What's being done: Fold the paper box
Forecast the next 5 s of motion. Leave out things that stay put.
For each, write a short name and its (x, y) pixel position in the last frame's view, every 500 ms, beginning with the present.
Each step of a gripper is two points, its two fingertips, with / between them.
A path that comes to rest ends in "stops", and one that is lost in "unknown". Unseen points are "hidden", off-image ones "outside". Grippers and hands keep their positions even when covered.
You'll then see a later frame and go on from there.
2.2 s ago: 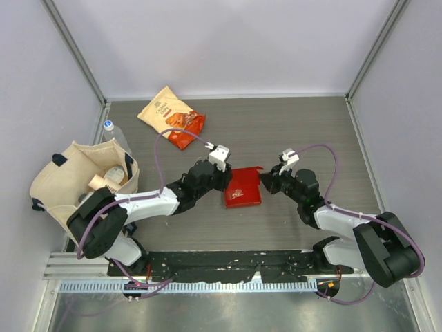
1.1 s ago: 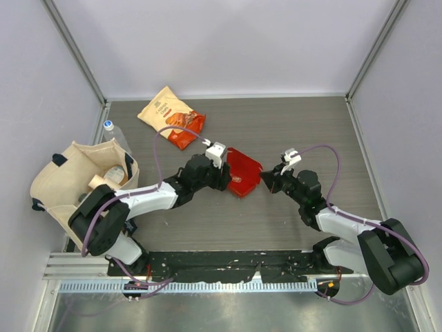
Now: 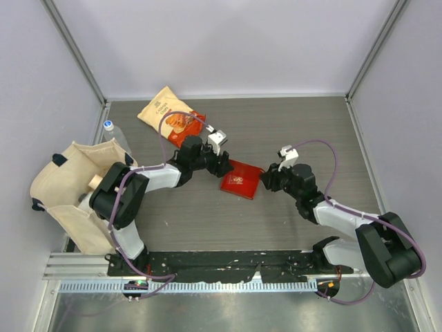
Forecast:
red paper box: (241, 179) (242, 177) (242, 173) (241, 172) (240, 173) (239, 173) (237, 173) (234, 159) (241, 169) (239, 170) (235, 172)
robot's left gripper: (225, 160)/(234, 168) (228, 164)/(232, 169) (226, 167)/(228, 168) (228, 155)/(228, 155) (226, 160)/(226, 160) (224, 165)/(224, 165) (223, 169)/(224, 169) (221, 171)/(221, 171) (217, 168)/(229, 172) (213, 168)/(223, 170) (207, 166)/(221, 168)
robot's right gripper: (260, 175)/(265, 173) (261, 173)/(263, 173) (262, 172)/(262, 172) (262, 161)/(262, 161) (259, 166)/(259, 166) (257, 173)/(257, 173) (255, 177)/(257, 177) (262, 174)/(276, 173) (262, 159)/(275, 160) (267, 159)/(269, 160) (255, 179)/(256, 179)

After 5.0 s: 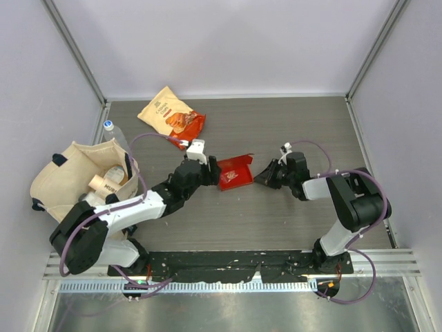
red paper box: (235, 172) (233, 173) (233, 173) (232, 173) (233, 173) (232, 171) (234, 166) (232, 166) (231, 174) (231, 181) (231, 182)
robot's left gripper: (206, 166)/(220, 168) (203, 162)/(216, 167) (206, 166)/(216, 172) (211, 164)/(218, 169) (214, 165)/(217, 167) (215, 165)/(216, 166) (214, 157)/(214, 157) (214, 156)/(214, 156) (216, 163)/(216, 163) (216, 170)/(216, 170) (215, 176)/(215, 176)
robot's right gripper: (255, 179)/(256, 179) (254, 162)/(261, 161) (251, 164)/(258, 161) (248, 161)/(254, 157) (245, 162)/(247, 160) (249, 160)/(250, 159) (245, 159)/(245, 159) (247, 156)/(247, 156) (249, 166)/(249, 166) (249, 175)/(249, 175) (249, 188)/(258, 188)

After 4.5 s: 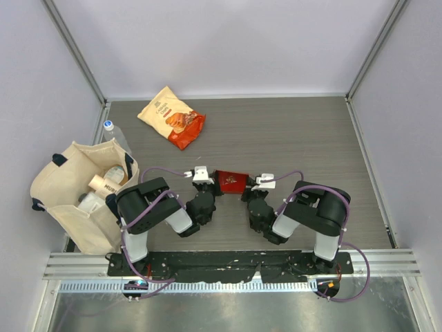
robot's left gripper: (216, 172)/(216, 172) (215, 176)/(215, 176) (216, 178)/(217, 178) (217, 179)/(217, 179) (215, 186)/(227, 187) (227, 196)/(235, 200) (229, 188)/(233, 188) (228, 188)/(235, 189) (217, 184)/(230, 186) (201, 189)/(216, 186) (206, 196)/(219, 188)
robot's right gripper: (249, 177)/(249, 177) (245, 186)/(258, 187) (248, 172)/(259, 181) (237, 175)/(239, 183) (238, 181)/(238, 182) (240, 186)/(241, 188) (244, 187)/(246, 190) (246, 160)/(252, 162) (240, 167)/(248, 168) (241, 175)/(248, 175) (244, 178)/(245, 178)

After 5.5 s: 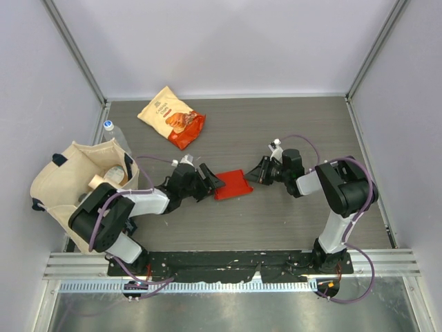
red paper box: (232, 185) (232, 183) (226, 185) (226, 187) (228, 191) (235, 194) (234, 204) stops
robot's left gripper: (212, 192)/(224, 183) (219, 188)/(223, 183) (215, 189)/(217, 184) (214, 193)/(216, 187) (209, 192)/(215, 179) (189, 174)/(199, 171) (208, 179)/(216, 182) (215, 184)/(223, 189) (218, 189)/(224, 193) (214, 187)/(220, 191) (216, 190)/(220, 192)
robot's right gripper: (245, 177)/(246, 178) (247, 178)/(249, 179) (225, 189)/(239, 176) (224, 204)/(234, 187) (232, 197)/(236, 191) (239, 202)/(244, 197) (235, 210)/(239, 205) stops

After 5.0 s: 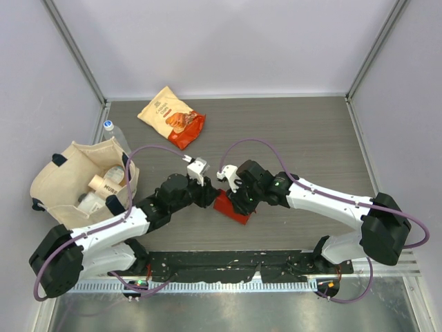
robot's left gripper: (216, 189)/(220, 192) (218, 187)/(222, 189) (218, 188)/(221, 190) (219, 189)/(219, 189) (214, 196)/(214, 196) (203, 183)/(215, 187) (211, 187)/(216, 189) (209, 186)/(216, 189) (211, 191)/(215, 192) (214, 192)/(215, 192) (212, 188)/(212, 189)
robot's right gripper: (235, 212)/(239, 206) (235, 212)/(238, 207) (235, 212)/(238, 207) (234, 212)/(238, 206) (232, 205)/(236, 200) (230, 209)/(233, 204) (230, 213)/(233, 208) (231, 214)/(233, 208) (231, 213)/(233, 208) (231, 213)/(234, 207) (228, 206)/(231, 202)

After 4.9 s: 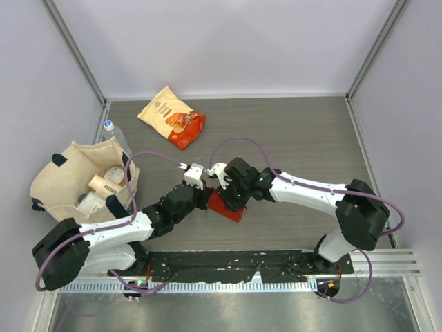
robot's left gripper: (212, 189)/(212, 189) (210, 189)/(210, 189) (208, 191)/(209, 191) (208, 191)/(208, 191) (208, 192)/(208, 192) (208, 193)/(208, 193) (208, 193)/(208, 193) stops
robot's right gripper: (228, 207)/(232, 203) (227, 206)/(231, 201) (227, 205)/(233, 197) (237, 197)/(249, 189) (247, 202)/(250, 200) (244, 203)/(246, 201) (245, 202)/(245, 202) stops

